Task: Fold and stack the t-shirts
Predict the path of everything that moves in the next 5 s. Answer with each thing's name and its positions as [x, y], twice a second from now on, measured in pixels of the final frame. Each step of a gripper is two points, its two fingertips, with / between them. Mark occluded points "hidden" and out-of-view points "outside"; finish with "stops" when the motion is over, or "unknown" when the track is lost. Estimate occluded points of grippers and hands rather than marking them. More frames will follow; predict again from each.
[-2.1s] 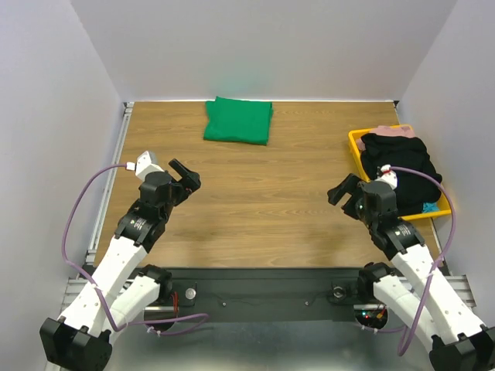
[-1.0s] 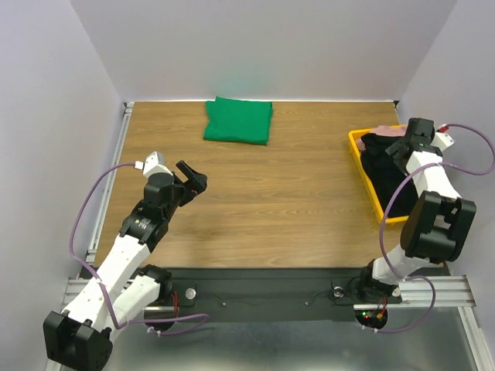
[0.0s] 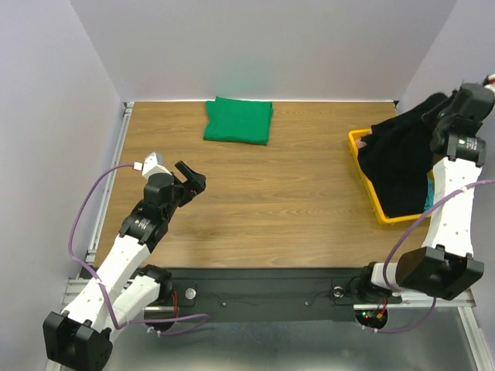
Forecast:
black t-shirt: [404, 156] [362, 88] [246, 143] [261, 197] [265, 200] [266, 201] [267, 202] [266, 201] [265, 178] [266, 148] [258, 167]
robot's left gripper: [183, 190]/[203, 176] [182, 192]/[202, 178] [178, 197]/[198, 182] [179, 201]/[199, 185] [185, 204]/[205, 190] [207, 191]/[207, 191] [206, 192]/[206, 192] [203, 185]/[203, 185] [193, 161]/[193, 161] [132, 125]/[132, 125] [64, 135]/[64, 135]
robot's right gripper: [433, 109]/[435, 111] [386, 40]/[388, 41] [271, 92]/[272, 92] [313, 193]/[336, 199] [317, 168]/[342, 174] [321, 164]/[346, 173] [312, 162]/[334, 168] [321, 163]/[321, 163] [343, 121]/[343, 121] [388, 79]/[388, 79] [456, 57]/[456, 57]

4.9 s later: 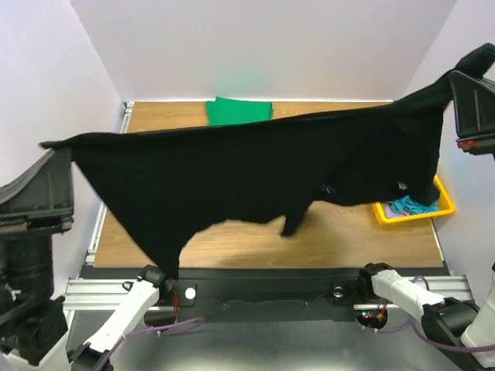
black t-shirt: [259, 164] [249, 189] [246, 207] [245, 210] [245, 210] [246, 209] [248, 204] [249, 199] stops
robot's left gripper: [69, 135]/[69, 135] [128, 103]/[128, 103] [133, 146]/[149, 128] [147, 158]/[164, 141] [159, 168]/[176, 152] [161, 167]/[178, 152] [162, 161]/[180, 146] [165, 161]/[183, 147] [165, 171]/[185, 157] [169, 175]/[188, 162] [169, 170]/[188, 157]
robot's right gripper: [454, 60]/[454, 60] [352, 50]/[352, 50] [286, 128]/[307, 129] [291, 135]/[312, 137] [286, 140]/[298, 141] [295, 135]/[295, 135] [302, 107]/[304, 107] [302, 125]/[326, 122] [308, 170]/[332, 176] [313, 175]/[335, 184] [319, 166]/[341, 173]

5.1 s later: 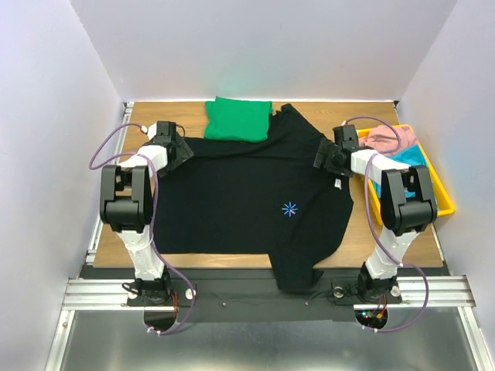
robot's left gripper: [168, 171]/[187, 157] [166, 190]/[184, 172] [172, 220]/[190, 202] [171, 218]/[188, 200] [163, 221]/[179, 200] [162, 227]/[177, 205] [162, 227]/[177, 205] [162, 228]/[176, 206] [169, 238]/[184, 216] [188, 247]/[210, 231] [175, 239]/[191, 218]
robot's right gripper: [318, 166]/[341, 172] [301, 191]/[324, 195] [294, 231]/[318, 239] [305, 227]/[331, 234] [294, 270]/[321, 265] [316, 283]/[328, 282] [303, 269]/[303, 269] [327, 293]/[327, 293] [311, 272]/[311, 272] stops

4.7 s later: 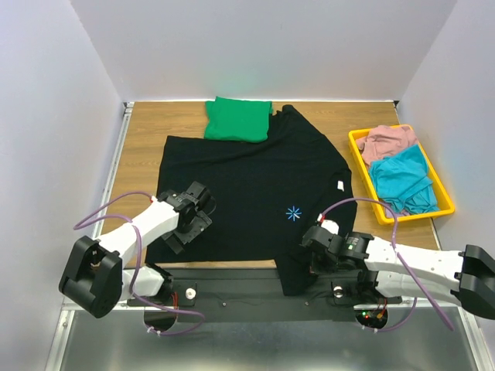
black t-shirt: [254, 199] [254, 199] [261, 193] [257, 195] [255, 196] [256, 196] [256, 196] [256, 196] [255, 196] [254, 194] [256, 186]
robot's left gripper: [183, 249]/[203, 231] [178, 232]/[194, 212] [186, 200]/[204, 184] [158, 222]/[171, 200] [160, 240]/[172, 217] [166, 231]/[167, 231] [175, 227]/[175, 227] [161, 221]/[161, 221] [155, 224]/[155, 224] [170, 218]/[170, 218] [167, 203]/[167, 203]
robot's right gripper: [311, 272]/[311, 272] [311, 270]/[311, 270] [311, 269]/[311, 269] [311, 269]/[311, 269] [311, 269]/[311, 269] [311, 269]/[311, 269] [305, 256]/[305, 256] [322, 259]/[322, 259] [325, 263]/[325, 263] [319, 230]/[319, 230] [322, 195]/[322, 195]

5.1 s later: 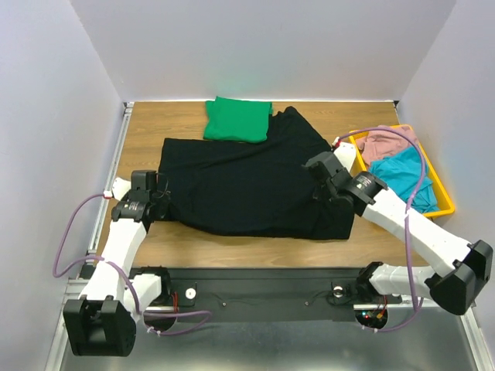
robot's left gripper: [167, 201]/[167, 201] [161, 199]/[161, 199] [152, 220]/[152, 220] [157, 220]/[157, 220] [162, 210]/[162, 210] [164, 198]/[164, 198] [160, 192]/[169, 170] [151, 200]/[162, 177] [150, 212]/[161, 189] stops
robot's right gripper: [323, 190]/[323, 190] [321, 190]/[321, 190] [325, 224]/[325, 224] [325, 218]/[325, 218] [320, 193]/[320, 193] [320, 177]/[320, 177] [316, 164]/[322, 165] [303, 174]/[327, 179] [298, 200]/[308, 203] [296, 201]/[303, 203] [301, 206]/[301, 206]

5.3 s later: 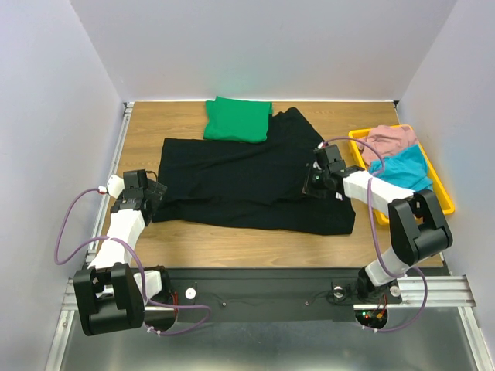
robot's left gripper: [149, 214]/[161, 191] [150, 215]/[162, 193] [153, 224]/[165, 202] [173, 213]/[185, 193] [176, 198]/[189, 178] [164, 174]/[178, 154] [139, 213]/[149, 191] [145, 208]/[154, 190] [152, 196]/[157, 186] [159, 191]/[159, 191] [160, 211]/[160, 211]
robot's right gripper: [298, 195]/[298, 195] [284, 171]/[295, 175] [286, 177]/[307, 183] [293, 201]/[314, 207] [294, 199]/[316, 205] [299, 199]/[321, 206] [310, 210]/[333, 219] [320, 224]/[343, 236] [322, 226]/[345, 240] [326, 227]/[342, 238] [338, 226]/[338, 226]

